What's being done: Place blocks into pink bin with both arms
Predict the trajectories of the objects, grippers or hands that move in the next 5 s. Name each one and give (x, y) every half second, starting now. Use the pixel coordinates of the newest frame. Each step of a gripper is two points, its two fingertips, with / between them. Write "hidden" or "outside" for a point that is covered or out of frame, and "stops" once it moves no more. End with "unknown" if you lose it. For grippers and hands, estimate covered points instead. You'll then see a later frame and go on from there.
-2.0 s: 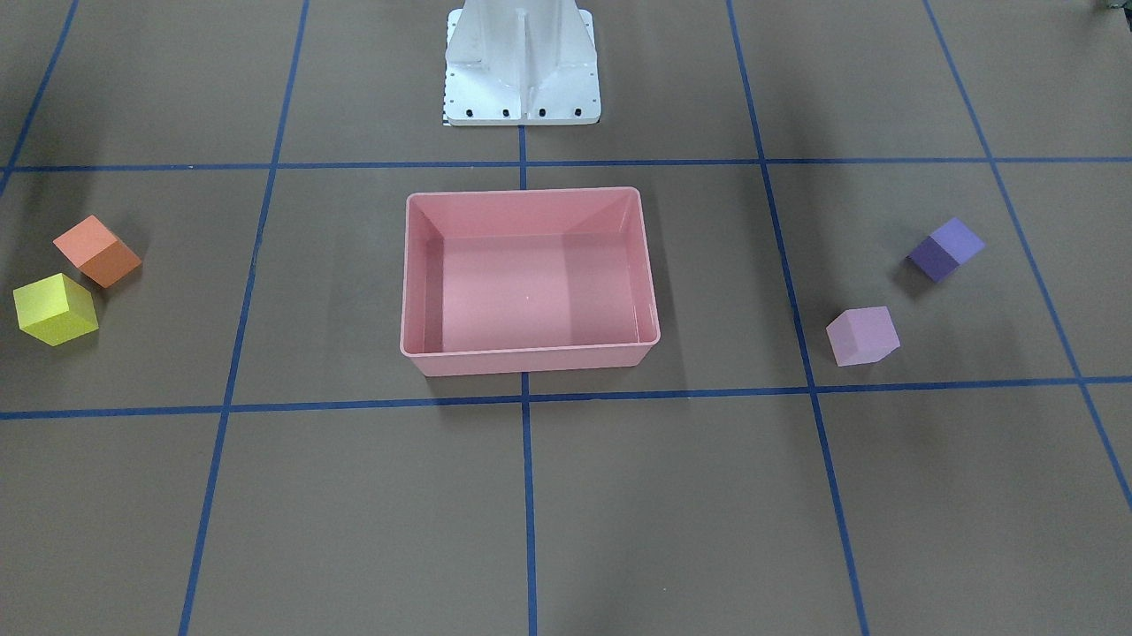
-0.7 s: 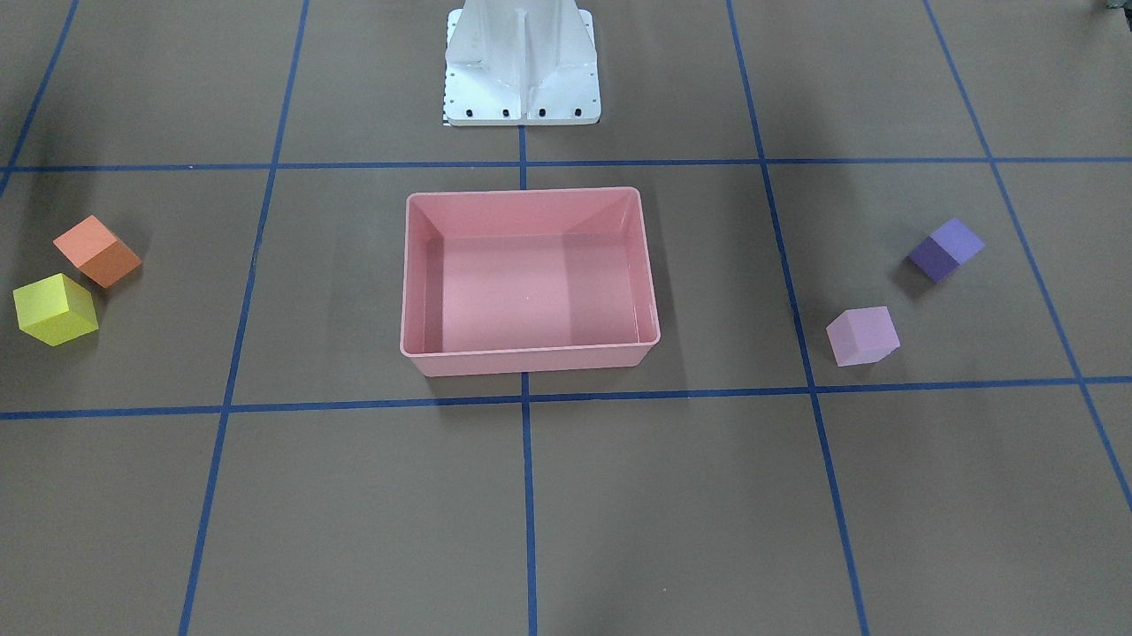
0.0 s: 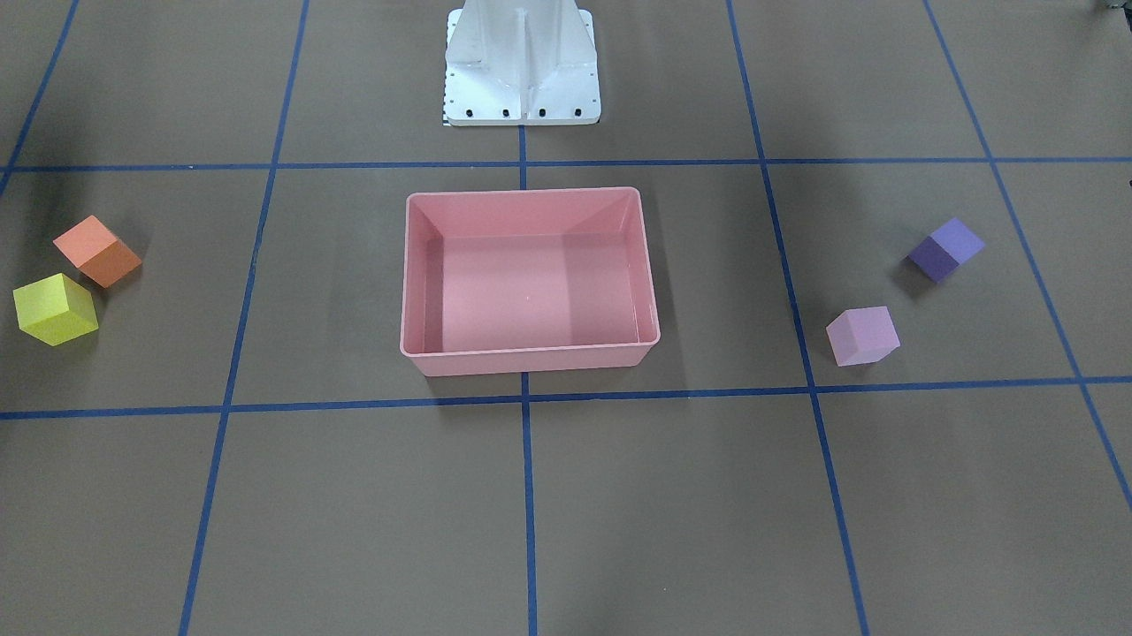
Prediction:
light pink cube: (863, 336) (863, 336) (863, 336) (863, 336) (863, 336) (855, 335) (831, 330) (738, 305) (644, 279) (597, 271) (574, 271)
robot's left gripper: outside (1097, 243)/(1031, 224) (969, 270)/(910, 263) (917, 315)/(859, 319) (899, 330)/(843, 333) (882, 335)/(832, 336) (851, 330)/(815, 329) (778, 315)/(741, 316) (633, 270)/(594, 268) (603, 253)/(546, 250) (674, 232)/(605, 229)
robot's right gripper: outside outside outside outside outside outside outside outside outside outside (2, 306)/outside

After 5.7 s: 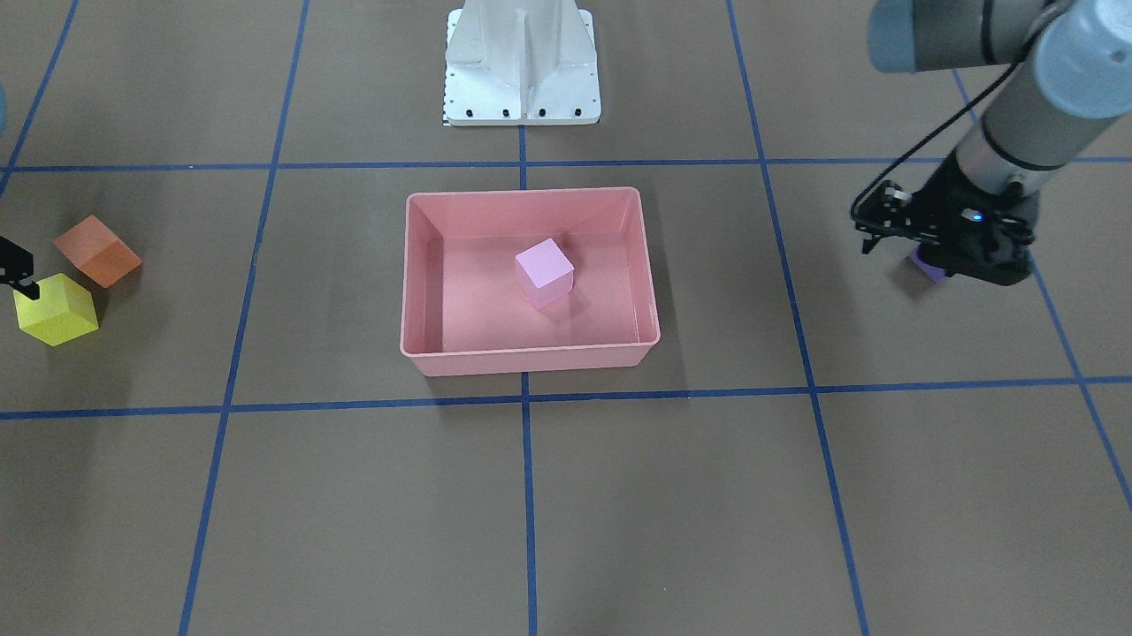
yellow cube: (55, 309) (55, 309) (55, 309) (56, 309) (95, 317) (134, 324) (262, 295) (403, 262) (442, 265) (445, 282) (446, 290)
robot's left gripper: (941, 271)/(866, 249) (1068, 273)/(989, 246) (1074, 272)/(995, 245) (1071, 270)/(992, 242) (1108, 266)/(1027, 242) outside/(1098, 243) outside/(1099, 245) outside/(1099, 249) outside/(1092, 250) (1112, 257)/(1044, 238) (1064, 252)/(1002, 228)
robot's right gripper: (34, 295)/outside (48, 292)/outside (72, 301)/(2, 320) (90, 299)/(23, 318) (100, 312)/(57, 325) (156, 322)/(109, 334) (327, 283)/(282, 289) (451, 252)/(409, 255) (482, 243)/(416, 247) (449, 262)/(378, 266) (363, 288)/(286, 296)

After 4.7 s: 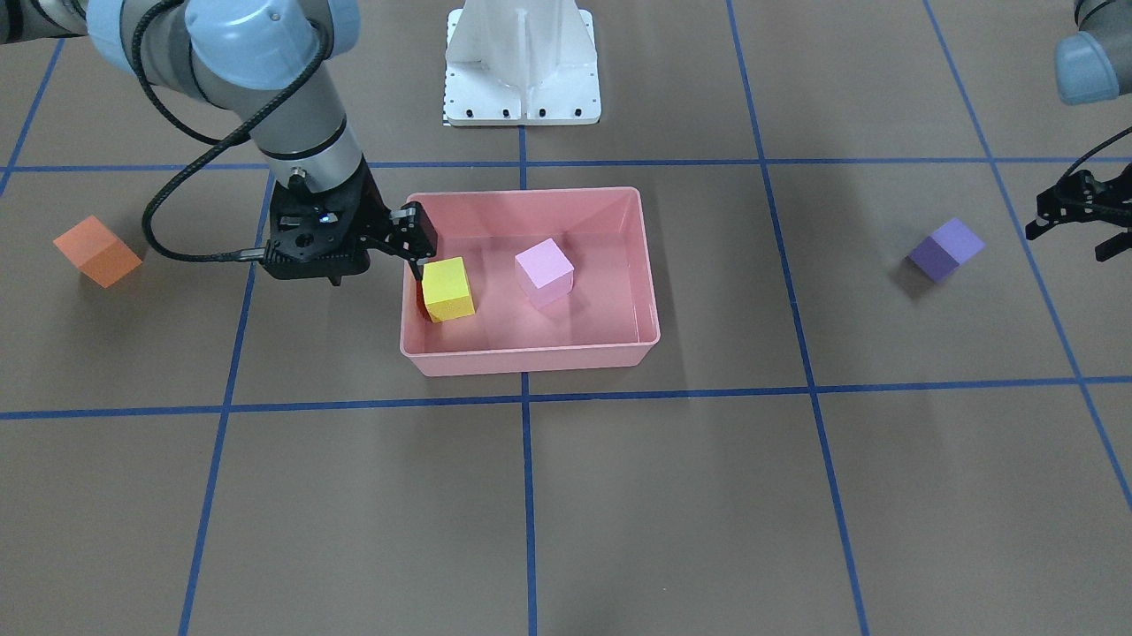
purple cube: (946, 249) (946, 249) (946, 249) (947, 252) (948, 254) (942, 256) (906, 252) (837, 248) (696, 248) (628, 269) (600, 277)
robot's left gripper: (1096, 256)/(1031, 236) (1036, 250)/(975, 225) (996, 244)/(942, 213) (988, 251)/(937, 218) (978, 276)/(927, 243) (954, 273)/(919, 248) (927, 261)/(896, 237) (846, 266)/(809, 248) (693, 251)/(653, 239) (642, 230)/(589, 222) (693, 222)/(627, 210)
robot's right gripper: (416, 275)/(342, 281) (334, 290)/(256, 300) (282, 287)/(202, 301) (270, 286)/(189, 301) (268, 287)/(188, 301) (266, 289)/(185, 302) (263, 288)/(183, 303) (204, 288)/(122, 309) (122, 273)/(42, 298) (96, 256)/(20, 281) (80, 240)/(7, 267)

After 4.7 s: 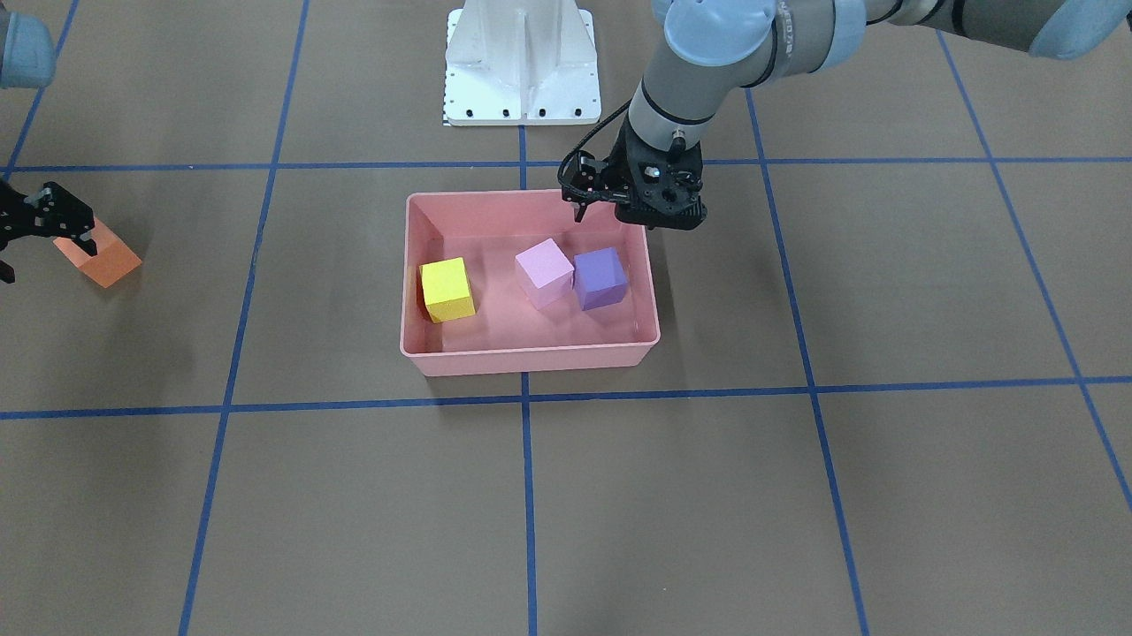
orange cube: (97, 251) (97, 251) (97, 251) (97, 251) (97, 251) (109, 252) (185, 262) (261, 271) (358, 258) (463, 237) (488, 271)
robot's left gripper: (648, 226)/(582, 218) (772, 229)/(706, 211) (972, 253)/(905, 222) (999, 255)/(932, 223) (998, 255)/(931, 224) (997, 256)/(931, 224) (998, 256)/(931, 224) (1014, 260)/(946, 234) (1122, 269)/(1047, 257) outside/(1075, 260) outside/(1075, 261)
robot's right gripper: (89, 250)/(14, 275) (78, 234)/(6, 265) (102, 226)/(36, 260) (106, 226)/(43, 259) (115, 229)/(55, 260) (125, 238)/(71, 266) (165, 257)/(126, 279) (276, 273)/(232, 289) (399, 231)/(352, 239) (505, 226)/(457, 230) (518, 231)/(448, 237)

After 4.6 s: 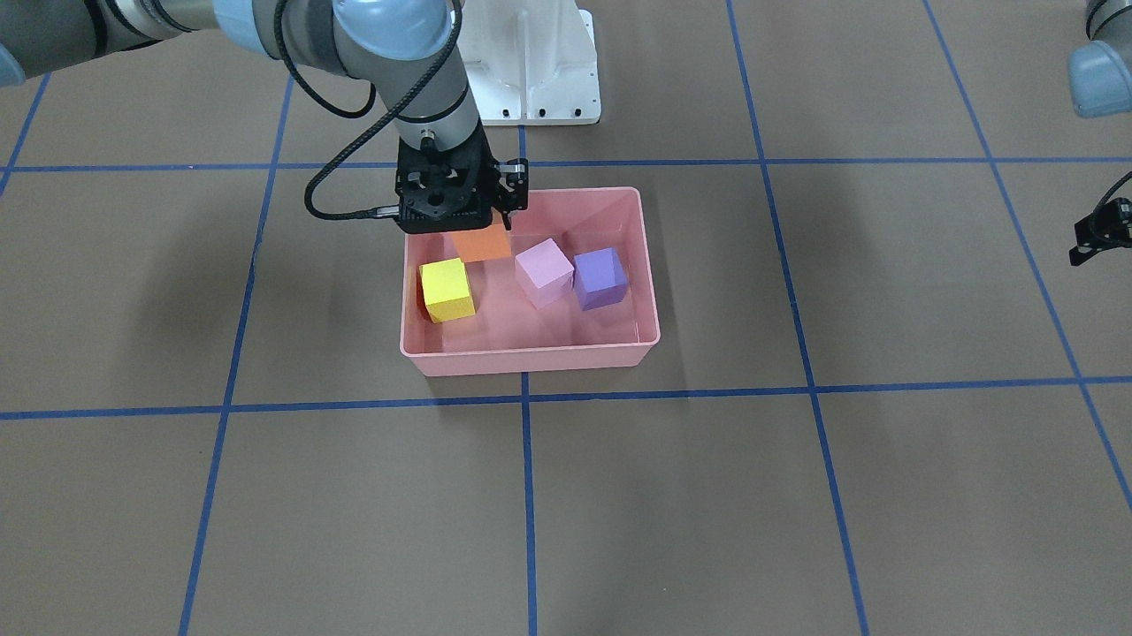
orange cube: (479, 233) (490, 278) (493, 293) stops
robot's left gripper: outside/(1075, 261) outside/(1075, 261) outside/(1092, 258) outside outside outside stops
robot's right gripper: (512, 226)/(460, 230) (514, 234)/(443, 240) (387, 287)/(309, 298) (147, 331)/(58, 356) outside outside outside outside stops

